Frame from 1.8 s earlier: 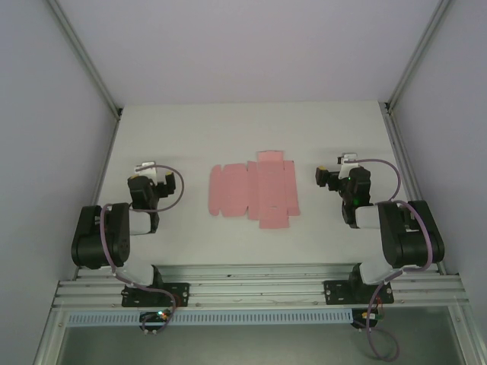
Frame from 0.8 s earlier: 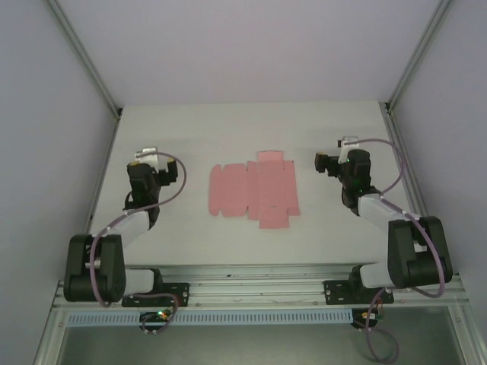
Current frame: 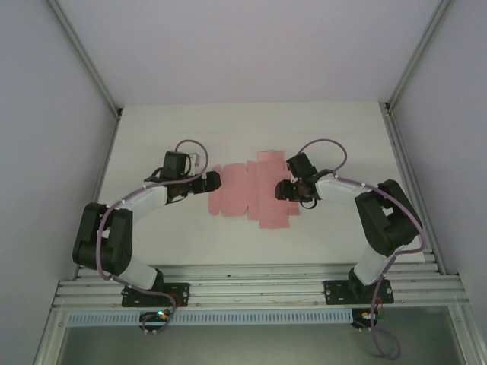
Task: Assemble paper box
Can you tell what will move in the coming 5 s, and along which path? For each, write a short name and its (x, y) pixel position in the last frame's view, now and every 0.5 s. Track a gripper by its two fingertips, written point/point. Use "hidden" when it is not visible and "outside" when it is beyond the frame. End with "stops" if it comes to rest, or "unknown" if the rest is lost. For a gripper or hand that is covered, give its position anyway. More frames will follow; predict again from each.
pink paper box: (256, 189) (256, 189) (255, 189) (255, 188) (258, 186) (258, 185) (258, 179) (260, 163) (264, 158) (268, 158) (270, 156)
robot's left gripper: (195, 182)/(218, 178) (209, 188)/(229, 183) (204, 190)/(224, 186) (206, 192)/(226, 187) (220, 184)/(236, 180) (217, 182)/(229, 180) (219, 179)/(219, 179) (228, 163)/(228, 163) (233, 157)/(233, 158) stops
robot's right gripper: (280, 191)/(294, 192) (280, 191)/(293, 192) (280, 190)/(292, 190) (279, 189)/(292, 190) (278, 188)/(291, 189) (279, 187)/(291, 189) (281, 189)/(296, 191) (304, 174)/(321, 177) (299, 169)/(312, 171) (293, 160)/(302, 160) (296, 157)/(302, 156)

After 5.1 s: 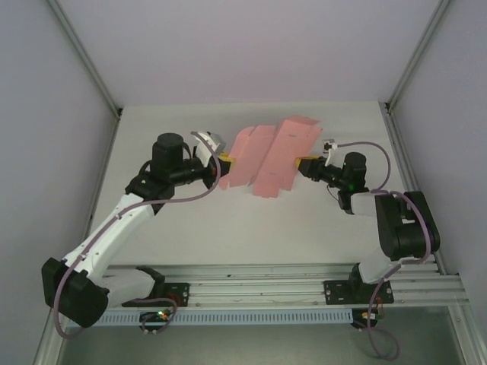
pink paper box: (270, 156) (269, 157) (258, 182) (264, 191) (269, 200) (266, 202) (262, 203) (258, 203) (256, 198) stops
robot's left gripper: (233, 158)/(233, 158) (228, 158)/(231, 161) (198, 169)/(222, 178) (187, 170)/(211, 171) (208, 149)/(228, 150) (225, 154)/(244, 159) (233, 161)/(252, 168) (233, 159)/(254, 164) (217, 156)/(239, 162) (217, 166)/(225, 167) (227, 168)/(228, 168)
robot's right gripper: (297, 157)/(302, 156) (301, 161)/(301, 161) (296, 172)/(296, 172) (291, 168)/(291, 168) (276, 169)/(276, 169) (274, 170)/(274, 170) (272, 170)/(272, 170) (273, 169)/(273, 169) (277, 166)/(277, 166) stops

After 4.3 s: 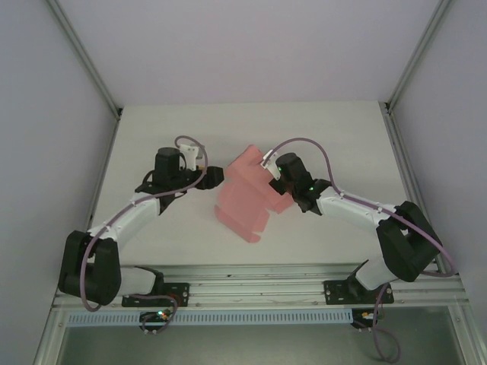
robot's left gripper: (209, 167)/(224, 169) (223, 166)/(228, 167) (230, 170)/(231, 170) (244, 173)/(247, 175) (248, 175)/(254, 179) (225, 157)/(247, 170) (224, 155)/(240, 164) (234, 159)/(234, 159) (234, 161)/(234, 161) stops

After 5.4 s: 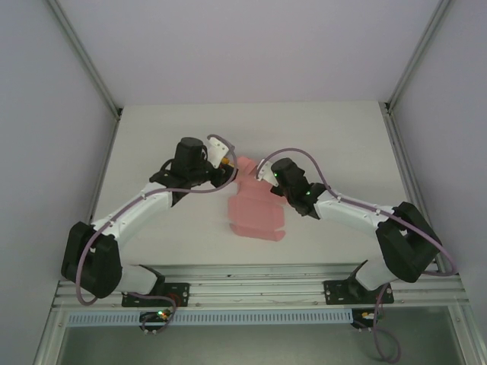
pink paper box: (261, 200) (264, 199) (267, 198) (270, 197) (270, 198) stops
robot's left gripper: (229, 160)/(237, 166) (196, 166)/(219, 172) (198, 177)/(219, 178) (222, 178)/(235, 182) (235, 178)/(245, 182) (237, 183)/(247, 188) (241, 184)/(248, 188) (245, 184)/(253, 189) (243, 186)/(251, 192) (244, 187)/(253, 194) (244, 185)/(251, 191)
robot's right gripper: (281, 167)/(281, 167) (279, 165)/(279, 165) (275, 169)/(275, 169) (277, 170)/(277, 170) (277, 171)/(277, 171) (276, 172)/(276, 172) (275, 173)/(275, 173) (278, 175)/(278, 175) stops

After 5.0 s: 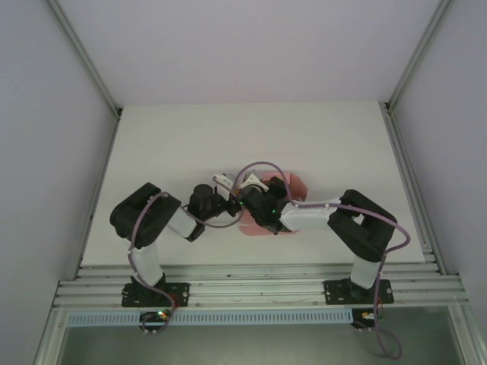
pink paper box: (272, 202) (268, 205) (264, 208) (263, 210) (265, 210) (265, 210) (263, 209) (259, 208) stops
robot's left gripper: (244, 186)/(251, 191) (246, 183)/(248, 185) (245, 182)/(246, 183) (246, 183)/(246, 183) (251, 184)/(251, 184) (252, 183)/(253, 183) (252, 179)/(256, 182) (255, 178)/(257, 180) (255, 175)/(255, 176) (251, 174)/(255, 176) (242, 174)/(252, 179)
robot's right gripper: (277, 178)/(277, 178) (276, 179)/(276, 179) (270, 189)/(278, 181) (266, 191)/(284, 177) (268, 163)/(286, 156) (265, 174)/(278, 169) (264, 173)/(275, 169) (263, 173)/(274, 170) (264, 174)/(274, 171) (262, 174)/(272, 173) (260, 178)/(270, 177)

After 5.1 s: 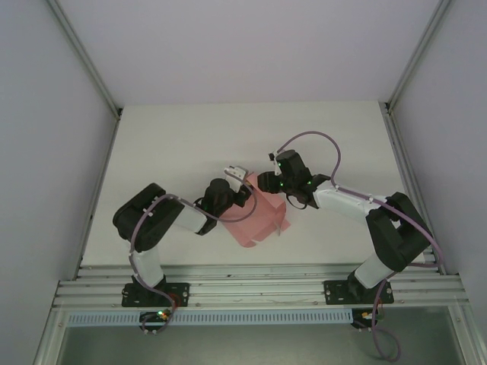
pink paper box: (255, 208) (258, 208) (252, 196) (246, 189) (249, 188) (248, 190) (246, 189) (246, 189) (244, 192) (244, 189) (240, 185)
robot's left gripper: (242, 175)/(251, 179) (251, 178)/(251, 178) (236, 167)/(236, 167) (222, 159)/(222, 159) (227, 160)/(227, 161) (226, 161)/(227, 161) (222, 161)/(222, 161) (222, 160)/(222, 160) (224, 164)/(224, 164) (223, 162)/(223, 162) (215, 159)/(215, 159)
robot's right gripper: (261, 178)/(271, 177) (262, 177)/(273, 176) (271, 172)/(297, 168) (281, 178)/(308, 174) (291, 169)/(319, 165) (278, 179)/(301, 170) (289, 190)/(314, 181) (284, 187)/(308, 179) (273, 181)/(295, 173) (267, 177)/(292, 168) (278, 177)/(304, 168)

